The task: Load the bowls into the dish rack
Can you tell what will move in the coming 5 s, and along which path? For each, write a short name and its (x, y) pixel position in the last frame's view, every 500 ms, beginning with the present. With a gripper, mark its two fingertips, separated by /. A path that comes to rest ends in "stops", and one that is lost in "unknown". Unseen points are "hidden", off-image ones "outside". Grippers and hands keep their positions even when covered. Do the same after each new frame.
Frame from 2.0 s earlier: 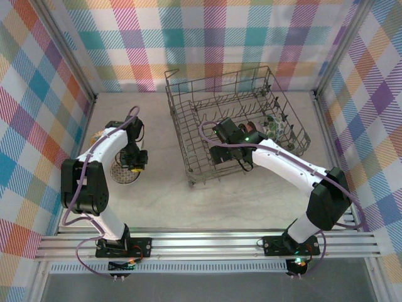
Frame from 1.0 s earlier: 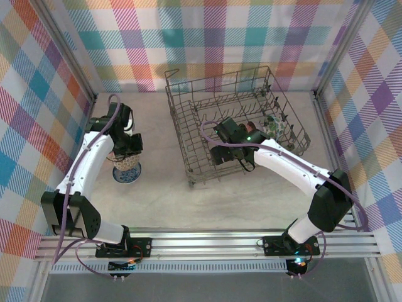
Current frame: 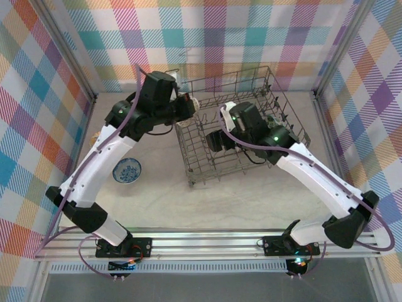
brown lattice-patterned bowl: (186, 111) (215, 108) (219, 108) (221, 110) (223, 112) (224, 114) (223, 119) (223, 124) hidden hidden hidden
robot's left gripper: (192, 107)/(193, 107) (220, 103)/(221, 103) (223, 104)/(223, 104) (225, 101)/(225, 101) (227, 101)/(228, 101) (227, 104)/(230, 102) (221, 109)/(232, 103) (214, 108)/(229, 102) (210, 111)/(226, 106) (196, 96)/(215, 89) (145, 108)/(165, 99)
robot's right gripper: (210, 138)/(230, 128) (215, 122)/(232, 116) (220, 115)/(234, 112) (223, 113)/(235, 111) (228, 110)/(233, 110) (231, 110)/(234, 110) (237, 116)/(238, 116) (237, 119)/(239, 119) (238, 123)/(240, 123) (237, 129)/(239, 128) (236, 124)/(237, 124)

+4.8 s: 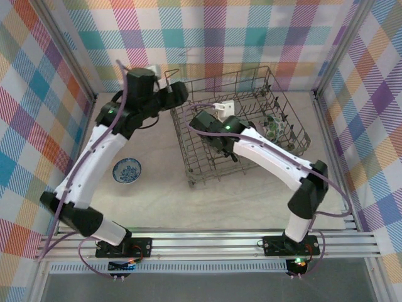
brown lattice-patterned bowl: hidden hidden (229, 131) (227, 131) (227, 131) (229, 131) (233, 130) (237, 132) (241, 134) (239, 133) (231, 139)
grey wire dish rack: (235, 125) (235, 125) (235, 125) (235, 125) (235, 125) (236, 126) (240, 127) (242, 128) stops
green leaf-patterned bowl: (273, 128) (273, 128) (273, 128) (273, 128) (273, 128) (275, 128) (279, 127) (281, 127) stops
robot's left gripper: (162, 97)/(183, 90) (140, 125)/(159, 117) (139, 136)/(158, 128) (139, 140)/(158, 132) (147, 158)/(165, 151) (164, 164)/(182, 159) (175, 168)/(192, 166) (184, 177)/(202, 176) (164, 163)/(183, 160) (158, 163)/(177, 160) (159, 165)/(178, 162)
robot's right gripper: (237, 125)/(238, 125) (237, 123)/(238, 123) (235, 126)/(236, 126) (235, 126)/(236, 126) (234, 126)/(235, 126) (234, 126)/(235, 126) (239, 125)/(240, 124) (251, 129)/(253, 128) (247, 130)/(248, 130) (245, 130)/(246, 130) (236, 135)/(237, 134)

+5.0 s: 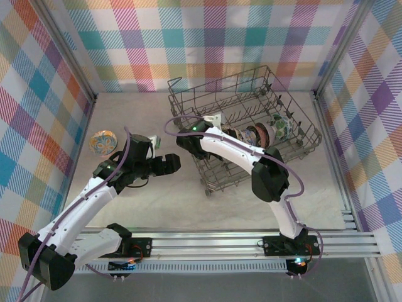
brown lattice-patterned bowl: (231, 139) (232, 137) (237, 129) (237, 132) (244, 132) (253, 134) (261, 133) (261, 130) (267, 128) (270, 126) (271, 126)
robot's left gripper: (159, 165)/(178, 162) (162, 167)/(180, 164) (163, 166)/(181, 163) (163, 166)/(181, 163) (164, 167)/(181, 163) (167, 159)/(185, 156) (171, 146)/(190, 144) (183, 131)/(201, 129) (193, 140)/(206, 137) (197, 153)/(214, 150) (173, 140)/(188, 139)
robot's right gripper: (236, 135)/(237, 134) (238, 132)/(239, 131) (242, 124)/(243, 124) (244, 126)/(245, 126) (250, 128)/(251, 128) (260, 130)/(261, 130) (265, 130)/(266, 130) (265, 126)/(266, 126) (273, 125)/(274, 125) (279, 125)/(280, 125) (279, 127)/(280, 127)

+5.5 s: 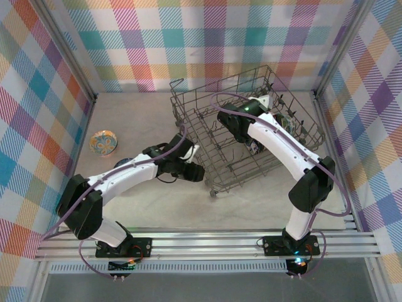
brown lattice-patterned bowl: (271, 126) (276, 125) (286, 130) (284, 132) (276, 135) (269, 136) (267, 134) (266, 132) (265, 134) (264, 140) (267, 137)
grey wire dish rack: (246, 129) (257, 127) (266, 129) stops
green leaf-patterned bowl: (285, 126) (294, 122) (302, 120) stops
robot's left gripper: (192, 174)/(201, 177) (212, 178)/(222, 183) (225, 181)/(237, 187) (206, 162)/(221, 168) (199, 157)/(215, 162) stops
robot's right gripper: (279, 124)/(281, 124) (284, 123)/(286, 123) (292, 132)/(294, 132) (290, 136)/(291, 135) (284, 136)/(285, 135) (275, 132)/(276, 131) (272, 132)/(274, 132) (273, 130)/(274, 130) (272, 135)/(273, 135) (272, 135)/(274, 135) (276, 134)/(277, 134)

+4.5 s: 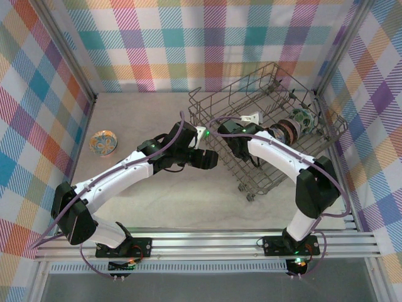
brown lattice-patterned bowl: (264, 140) (267, 137) (269, 137) (270, 137) (271, 137) (270, 138) (270, 138) hidden hidden (254, 153) (254, 153)
robot's left gripper: (199, 155)/(215, 159) (200, 156)/(216, 159) (201, 155)/(216, 159) (201, 156)/(217, 160) (201, 157)/(217, 161) (201, 157)/(217, 161) (201, 157)/(217, 161) (201, 157)/(217, 160) (201, 157)/(217, 160) (201, 157)/(217, 160) (175, 149)/(193, 148)
robot's right gripper: (272, 135)/(274, 135) (276, 134)/(277, 134) (277, 134)/(279, 134) (279, 135)/(280, 135) (277, 135)/(279, 134) (275, 136)/(282, 135) (273, 138)/(284, 134) (266, 142)/(282, 136) (256, 143)/(273, 137) (253, 149)/(269, 141) (253, 147)/(273, 137)

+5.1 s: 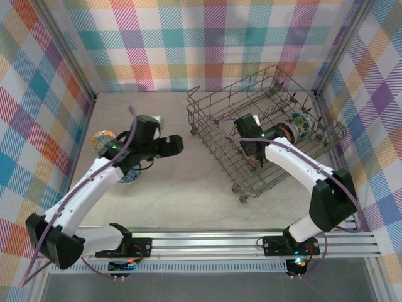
blue floral bowl: (127, 171) (127, 171) (127, 171) (136, 167) (157, 155) (191, 128) (208, 129) (214, 130) (226, 112) hidden hidden
robot's left gripper: (160, 147)/(179, 144) (111, 181)/(128, 167) (118, 187)/(130, 176) (127, 179)/(130, 177) (146, 160)/(147, 159) (181, 130)/(182, 130) (194, 129)/(195, 129) (195, 130)/(202, 131) (185, 124)/(203, 125) (173, 134)/(190, 132) (174, 139)/(190, 136)
robot's right gripper: (253, 144)/(274, 134) (256, 143)/(279, 133) (257, 142)/(280, 133) (258, 142)/(281, 134) (256, 132)/(280, 126) (219, 125)/(239, 116) (222, 126)/(235, 121) (228, 126)/(229, 125) (239, 117)/(241, 116) (276, 82)/(277, 82) (281, 93)/(282, 93)

